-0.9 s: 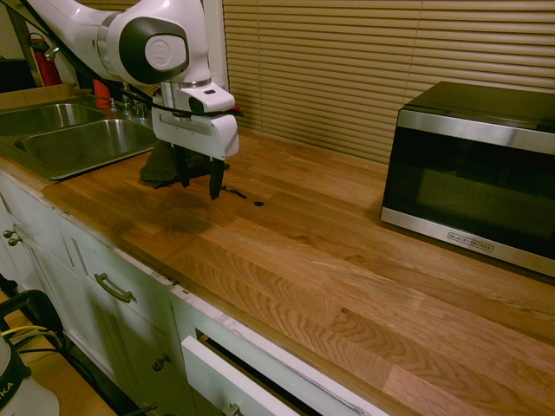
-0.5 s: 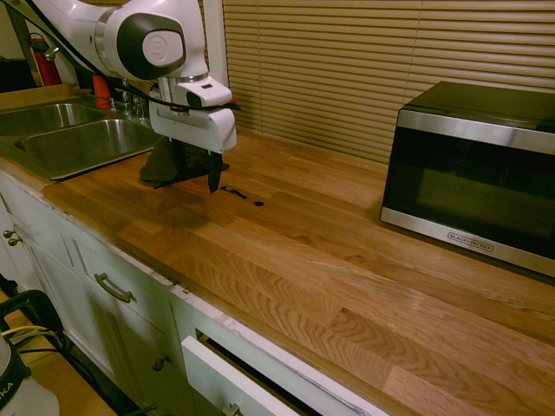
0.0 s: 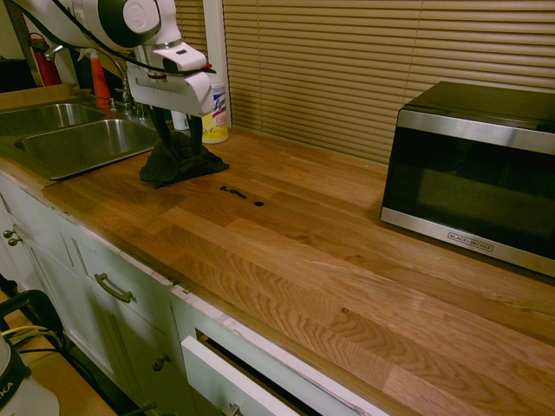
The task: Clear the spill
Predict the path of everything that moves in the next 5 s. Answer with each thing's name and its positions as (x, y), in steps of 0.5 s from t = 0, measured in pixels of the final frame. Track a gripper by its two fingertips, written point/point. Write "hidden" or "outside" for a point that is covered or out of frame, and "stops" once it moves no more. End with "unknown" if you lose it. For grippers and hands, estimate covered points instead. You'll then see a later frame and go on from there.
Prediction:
dark cloth: (180, 161) (180, 161) (180, 161) (180, 161) (181, 161) (183, 162) (189, 166) (200, 174) (223, 180) (249, 191) (257, 194)
gripper: (196, 148)/(170, 140) (172, 128)/(148, 120) (178, 138)/(157, 132) (185, 151)/(166, 146) (184, 153)/(169, 149) (186, 153)/(180, 151) (197, 157)/(195, 156) (209, 165)/(207, 164) (235, 173)/(233, 172) (264, 186)/(261, 184) (294, 202)/(291, 199)

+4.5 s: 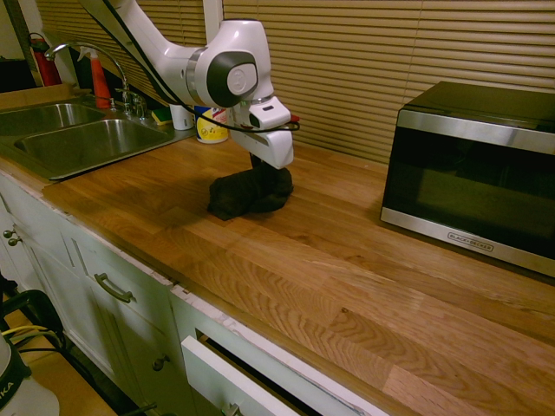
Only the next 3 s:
dark cloth: (251, 192) (257, 194) (264, 197) (255, 192) (223, 180) (192, 167) (172, 158)
gripper: (266, 187)/(263, 185) (295, 203)/(292, 200) (281, 194)/(278, 191) (245, 179)/(242, 177) (216, 166)/(213, 164) (190, 153)/(187, 152) (169, 145)/(166, 144)

